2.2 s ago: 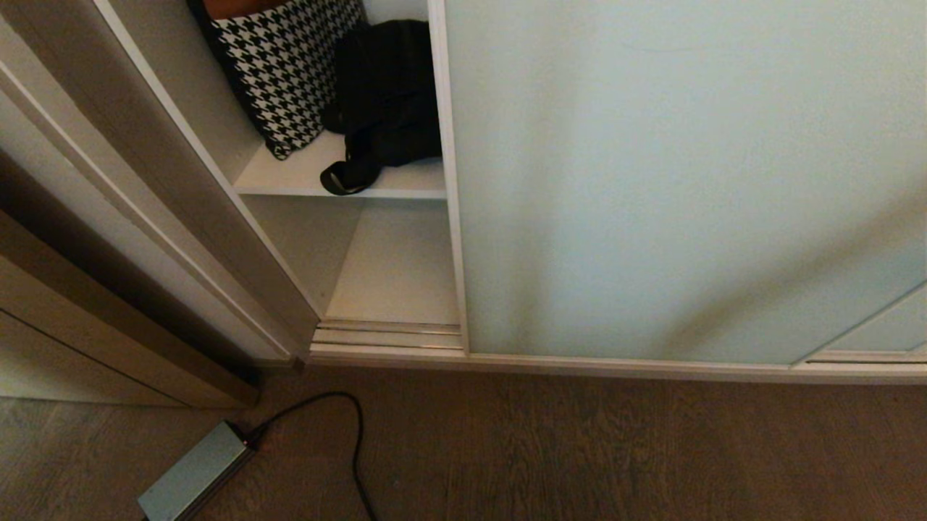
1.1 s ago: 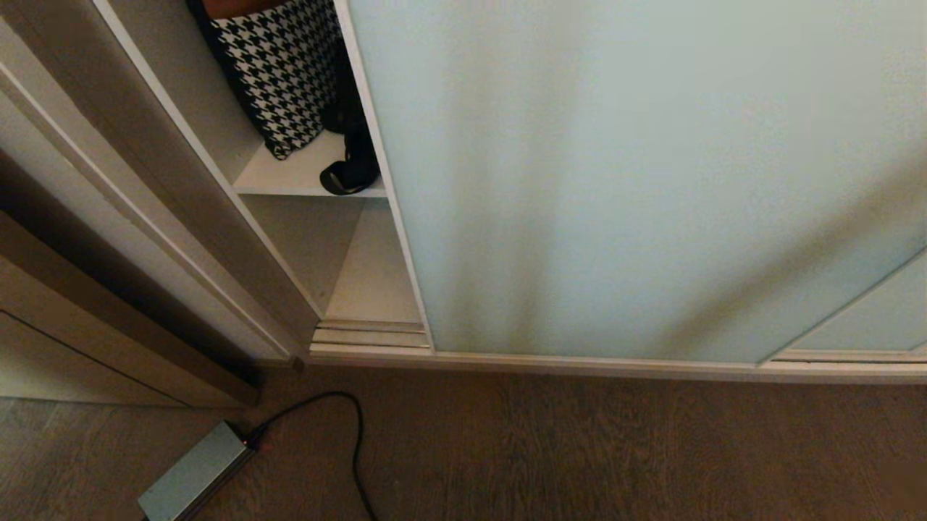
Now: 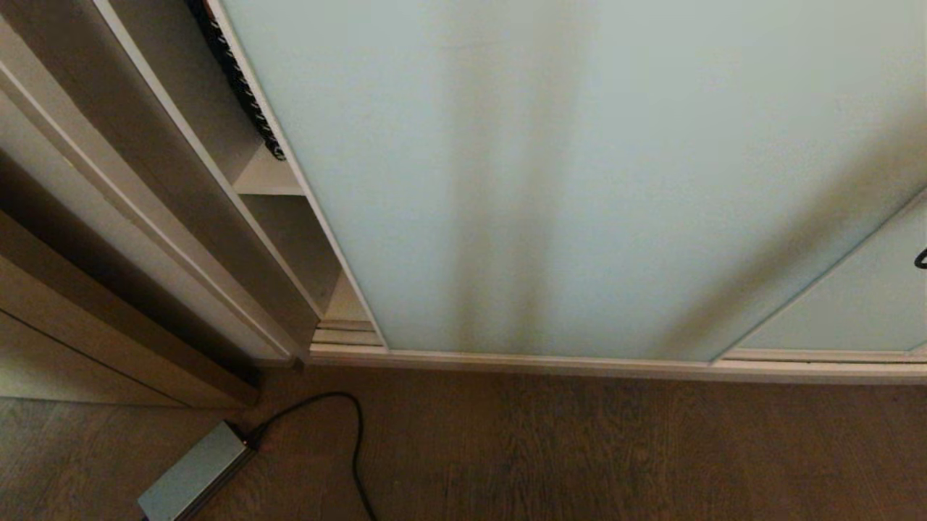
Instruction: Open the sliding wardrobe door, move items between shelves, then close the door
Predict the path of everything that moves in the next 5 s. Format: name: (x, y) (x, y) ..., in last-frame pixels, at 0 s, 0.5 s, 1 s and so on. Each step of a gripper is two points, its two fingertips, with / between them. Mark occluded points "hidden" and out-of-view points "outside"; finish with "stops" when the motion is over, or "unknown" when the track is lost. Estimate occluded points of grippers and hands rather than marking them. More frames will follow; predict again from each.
frosted glass sliding door: (582, 168) (558, 165) (545, 164) (533, 162) (530, 162) (528, 162) (519, 160) (508, 159) stops
right gripper: outside (905, 187)/(911, 181) (911, 178)/(916, 173) (917, 170)/(922, 164) (893, 177)/(898, 171) (869, 185)/(875, 178) (852, 187)/(858, 180) (850, 184)/(856, 176) (865, 194)/(872, 187) (882, 265)/(886, 256) outside

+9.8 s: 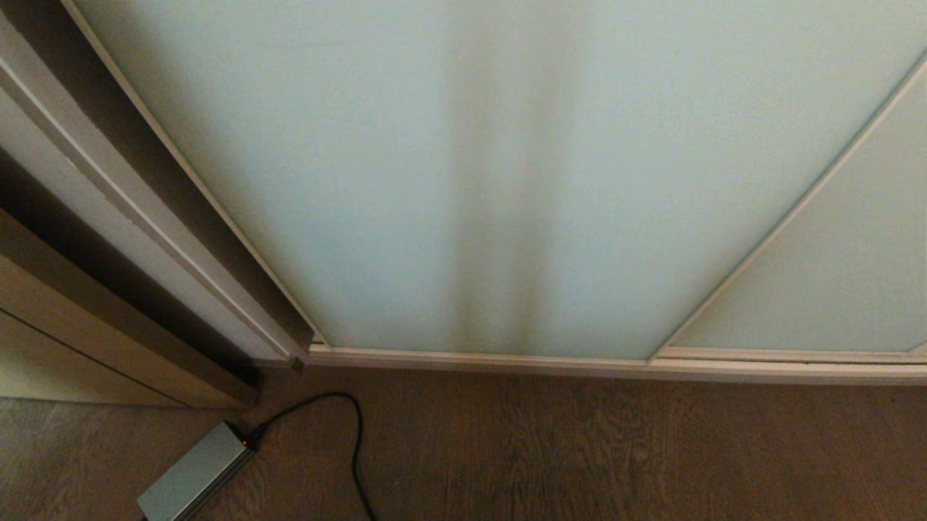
frosted glass sliding door: (501, 158) (501, 158) (501, 158) (504, 158) (514, 159) (546, 164) (595, 170) (631, 173) (664, 176) (700, 179) (738, 182)
left gripper: outside outside outside outside outside outside outside outside (406, 15)/(398, 5) (465, 31)/(459, 18) (411, 21)/(404, 9)

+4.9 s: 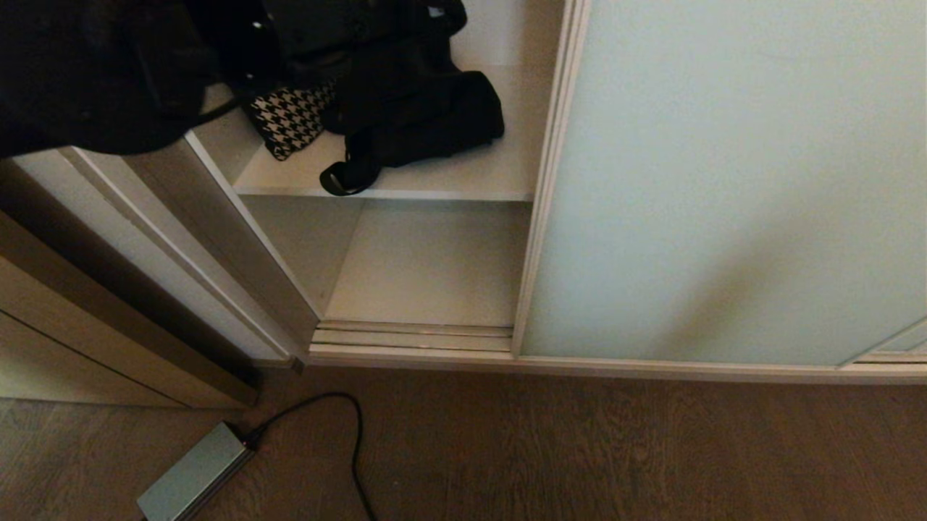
frosted glass sliding door: (733, 181) (772, 189) (795, 197) (813, 209) (824, 217) (832, 223) (836, 228) (841, 244) (843, 256) stops
left gripper: (446, 17)/(439, 6) (186, 47)/(177, 26) outside outside outside outside outside outside outside outside outside

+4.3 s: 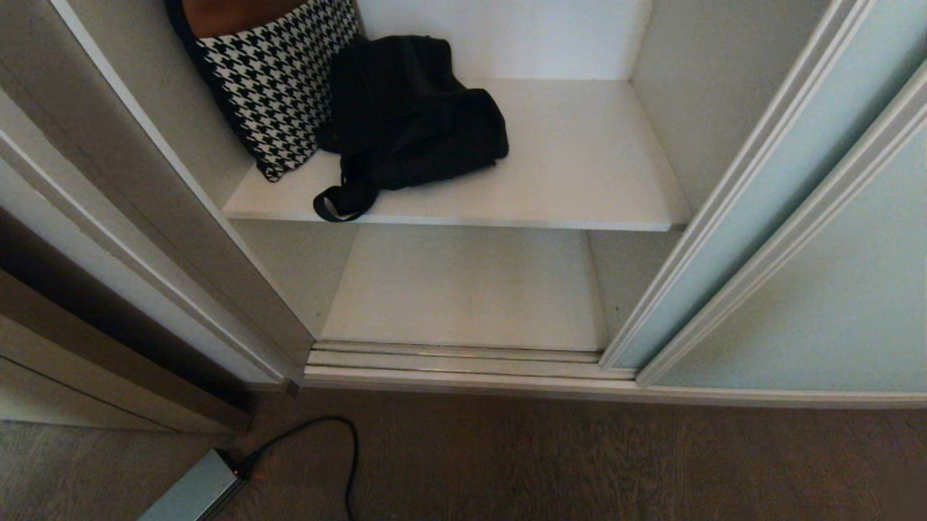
frosted glass sliding door: (843, 256) (843, 256) (843, 255) (843, 255) (843, 255) (843, 255) (844, 259) (847, 292) stops
left gripper: outside outside outside (335, 120)/(225, 65) (366, 139)/(271, 103) (380, 138)/(283, 101) (390, 134)/(291, 96) (395, 132)/(296, 96) (394, 138)/(301, 98) (390, 143)/(306, 94) (383, 114)/(294, 55)

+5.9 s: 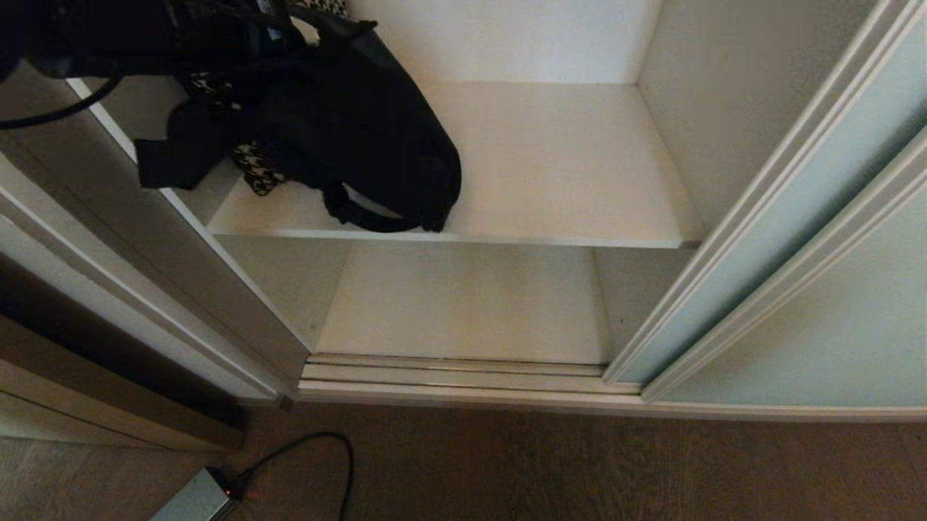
frosted glass sliding door: (847, 292) (847, 292) (847, 291) (842, 260) (836, 221) (836, 222) (839, 223) (843, 229) (848, 235) (852, 234) (857, 232)
black fabric bag: (319, 123) (251, 129) (191, 149) (160, 177) (148, 198) (140, 235) (138, 287) (133, 316) (128, 346) (137, 344) (149, 340)

